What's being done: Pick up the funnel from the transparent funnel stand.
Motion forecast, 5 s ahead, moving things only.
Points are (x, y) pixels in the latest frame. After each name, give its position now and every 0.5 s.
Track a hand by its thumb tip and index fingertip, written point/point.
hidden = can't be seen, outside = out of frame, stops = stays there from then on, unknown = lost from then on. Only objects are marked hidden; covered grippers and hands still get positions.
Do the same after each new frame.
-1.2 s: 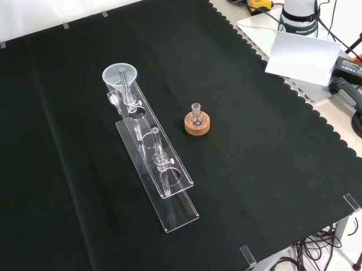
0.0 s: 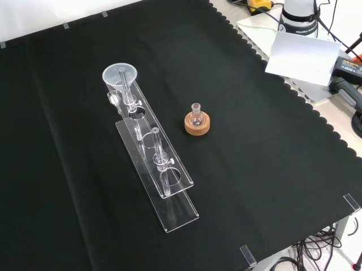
five-fingered robot hand: outside outside outside (144, 23)/(96, 11) (148, 42)/(94, 31) (152, 62)/(97, 56) (154, 72)/(98, 69) (153, 77)/(96, 75) (151, 82)/(94, 80) (150, 84)/(93, 82) (148, 85)/(92, 83)

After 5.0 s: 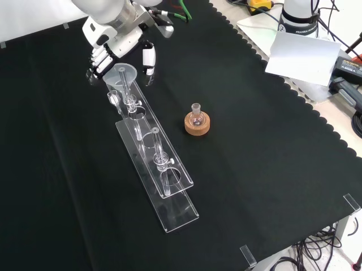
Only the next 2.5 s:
translucent plastic funnel: (120, 80) (120, 80) (121, 79) (121, 74) (121, 57) (124, 43)
five-fingered robot hand: (148, 85)/(92, 84) (144, 86)/(90, 85) (143, 86)/(92, 83) (142, 82)/(93, 76) (141, 67)/(92, 57) (144, 54)/(95, 42)

